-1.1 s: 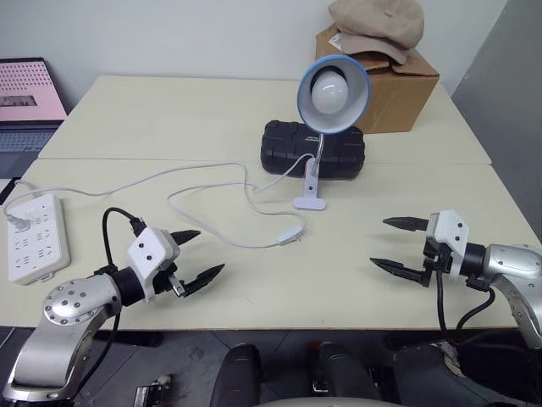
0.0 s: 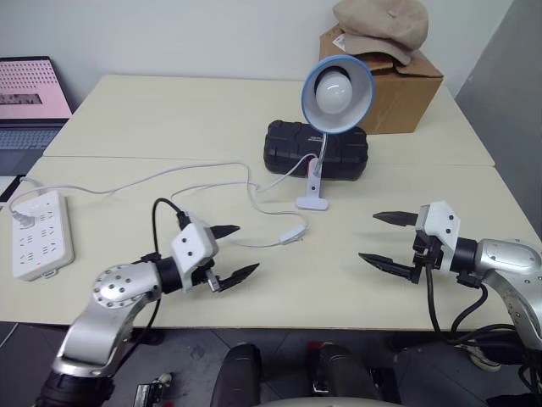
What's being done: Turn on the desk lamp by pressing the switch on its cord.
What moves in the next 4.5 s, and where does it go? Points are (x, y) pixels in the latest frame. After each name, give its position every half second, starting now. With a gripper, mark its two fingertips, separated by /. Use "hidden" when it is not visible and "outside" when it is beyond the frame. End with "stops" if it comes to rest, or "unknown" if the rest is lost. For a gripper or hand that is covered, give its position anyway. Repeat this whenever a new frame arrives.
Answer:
white inline cord switch: (291, 234) (291, 234) (291, 234) (291, 232) (284, 237) (280, 241) (281, 241) (281, 244) (283, 244) (282, 223)
left gripper: (240, 227)/(260, 263) (262, 224)/(279, 253) (276, 230)/(287, 248) (284, 234)/(290, 242) (276, 237)/(282, 247) (272, 240)/(278, 251) (272, 240)/(278, 252) (273, 242)/(277, 254) (274, 242)/(279, 254) (274, 222)/(279, 231)
right gripper: (372, 215)/(357, 254) (369, 226)/(352, 263) (370, 228)/(353, 266) (360, 227)/(344, 266) (308, 224)/(301, 265) (278, 223)/(277, 264) (282, 229)/(282, 262) (282, 237)/(282, 252) (278, 236)/(279, 256) (308, 217)/(306, 259)

